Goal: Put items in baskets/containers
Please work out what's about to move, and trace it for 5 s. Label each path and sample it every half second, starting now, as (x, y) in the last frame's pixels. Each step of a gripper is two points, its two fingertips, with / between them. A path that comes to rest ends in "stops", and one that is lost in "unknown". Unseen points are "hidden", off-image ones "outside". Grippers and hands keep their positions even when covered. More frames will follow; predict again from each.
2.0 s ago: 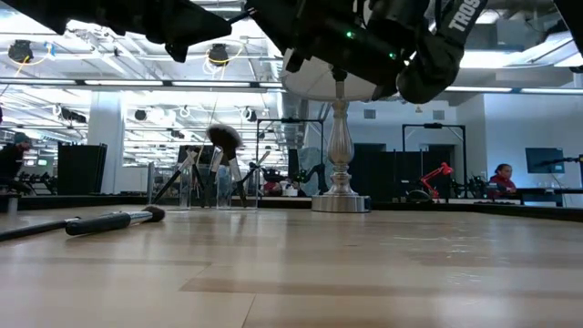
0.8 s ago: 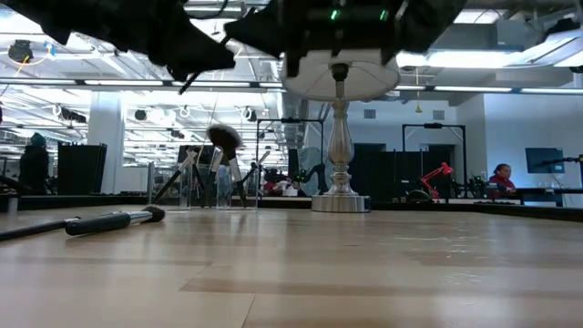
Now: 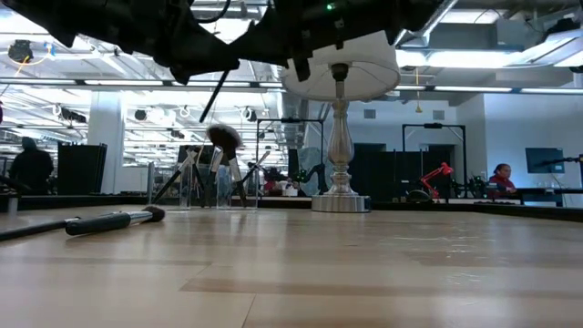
slim black makeup brush: (219, 86) (220, 84) (207, 84) (185, 85) (173, 110) (170, 146) (168, 172) stops
robot's left gripper: (238, 63)/(237, 56) (238, 61)/(238, 57) (238, 60)/(238, 60) (197, 62)/(197, 61) (176, 106)/(177, 106) (178, 140)/(179, 140) (178, 143)/(183, 143) (185, 100)/(186, 95) (206, 64)/(206, 53) (231, 90)/(235, 82) (124, 168)/(130, 161)
robot's right gripper: (229, 51)/(230, 52) (229, 50)/(230, 52) (228, 46)/(230, 49) outside (270, 23)/(272, 29) (254, 37)/(256, 42) (255, 35)/(257, 40) (236, 76)/(240, 82) (229, 76)/(237, 86) (306, 78)/(310, 88) (329, 90)/(331, 96)

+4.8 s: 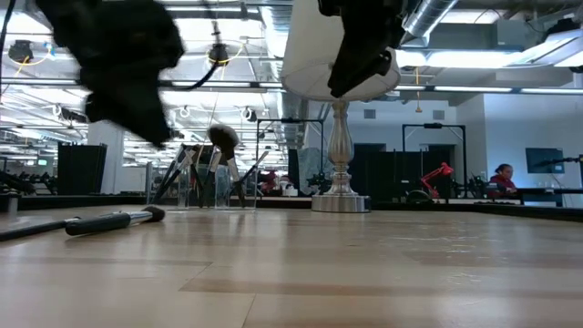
long thin black makeup brush: (27, 231) (27, 231) (35, 234) (82, 234) (59, 231) (48, 225) (49, 224) (50, 224) (50, 224) hidden (66, 158)
thick black and silver makeup brush: (116, 220) (116, 220) (116, 220) (127, 220) (129, 220) stops
robot's left gripper: (164, 144)/(171, 135) (77, 184)/(84, 178) (56, 225)/(67, 225) (80, 202)/(89, 200) (107, 221)/(118, 218) (103, 229)/(107, 229) (100, 223)/(102, 223) (82, 227)/(83, 226) (105, 228)/(106, 230) (107, 230)/(107, 230) (126, 161)/(126, 160)
robot's right gripper: (332, 90)/(334, 96) (325, 91)/(328, 98) (321, 90)/(325, 96) (320, 91)/(324, 98) (319, 91)/(322, 97) (319, 91)/(322, 98) (318, 90)/(321, 97) (313, 87)/(316, 94) (290, 77)/(295, 84) (281, 61)/(286, 70) (229, 91)/(236, 99)

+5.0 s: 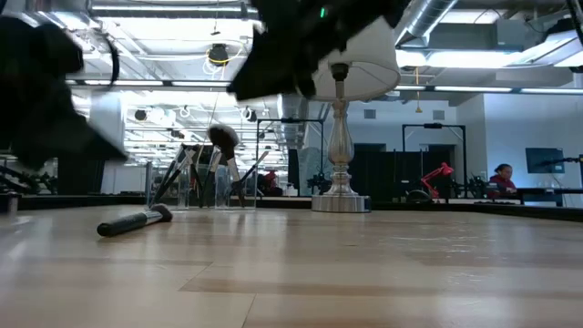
long thin black makeup brush: (66, 158) (102, 84) (120, 68) (136, 62) (157, 66) (164, 73) (164, 73) (193, 87) (221, 101) (234, 103) (217, 106)
robot's left gripper: (126, 161)/(126, 160) (162, 79)/(162, 78) (179, 56)/(180, 56) (183, 55)/(183, 55) (196, 61)/(196, 61) (200, 64)/(200, 64) (196, 59)/(196, 60) (191, 61)/(195, 62) (176, 60)/(186, 64) (161, 39)/(172, 40) (155, 28)/(163, 25)
robot's right gripper: (229, 91)/(236, 99) outside/(291, 0) (230, 42)/(234, 59) (190, 38)/(195, 63) (195, 50)/(199, 68) (197, 58)/(199, 64) (197, 58)/(198, 59) (203, 77)/(204, 77) (236, 77)/(236, 77) (246, 76)/(246, 76) (234, 77)/(234, 77)

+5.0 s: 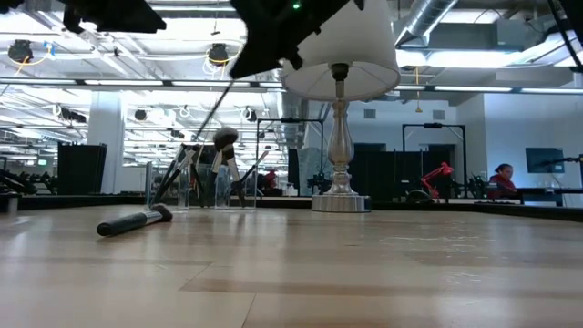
long thin black makeup brush: (217, 106) (209, 138) (201, 169) stops
robot's left gripper: (155, 28)/(163, 25) (158, 30)/(166, 29) (158, 32)/(165, 30) (159, 33)/(167, 30) (186, 59)/(191, 52) (155, 180)/(160, 170) (159, 212)/(168, 204) (159, 186)/(166, 178) (146, 211)/(153, 205) (156, 210)/(164, 205) (161, 215)/(168, 213)
robot's right gripper: (234, 77)/(234, 77) (223, 108)/(223, 108) (213, 126)/(215, 125) (215, 91)/(220, 91) (258, 47)/(266, 53) (277, 81)/(285, 85) stops

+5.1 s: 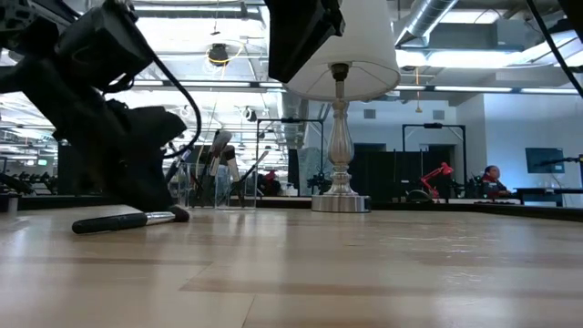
short thin black makeup brush: hidden hidden (102, 217) (103, 217) (113, 195) (150, 115) (168, 102) (172, 89) (173, 83) (173, 80) (172, 78)
robot's left gripper: (160, 221)/(168, 219) (152, 223)/(152, 223) (136, 226)/(139, 228) (127, 227)/(129, 228) (131, 218)/(131, 218) (157, 114)/(157, 114) (165, 100)/(165, 100) (168, 89)/(168, 89) (170, 82)/(170, 82) stops
robot's right gripper: (279, 80)/(285, 83) (277, 80)/(283, 83) (275, 79)/(281, 82) (275, 80)/(280, 83) (275, 4)/(278, 9) (334, 19)/(336, 23) outside (212, 48)/(210, 65) (193, 65)/(193, 85) (172, 72)/(173, 82) (174, 66)/(175, 73)

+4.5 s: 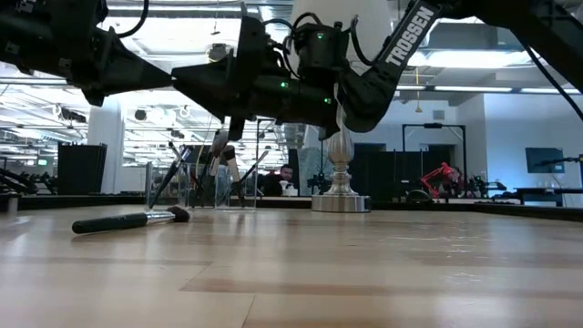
short thin black makeup brush: (173, 80) (172, 78) (172, 75) (185, 90) (235, 93) (251, 139) (251, 162) (248, 179) stops
robot's left gripper: (170, 81)/(170, 80) (170, 80)/(170, 80) (170, 82)/(170, 79) (163, 85)/(169, 80) (164, 81)/(169, 77) (168, 79)/(171, 75) (168, 79)/(171, 75) (172, 76)/(172, 67) (156, 169)/(158, 160) (193, 184)/(198, 178) (171, 184)/(177, 181)
robot's right gripper: (172, 72)/(173, 82) (174, 66)/(175, 73) (175, 66)/(175, 67) (206, 71)/(206, 72) (241, 69)/(242, 69) (248, 129)/(248, 129) (248, 146)/(251, 146) (239, 122)/(246, 122) (241, 98)/(248, 100) (240, 81)/(246, 86) (287, 102)/(291, 102)

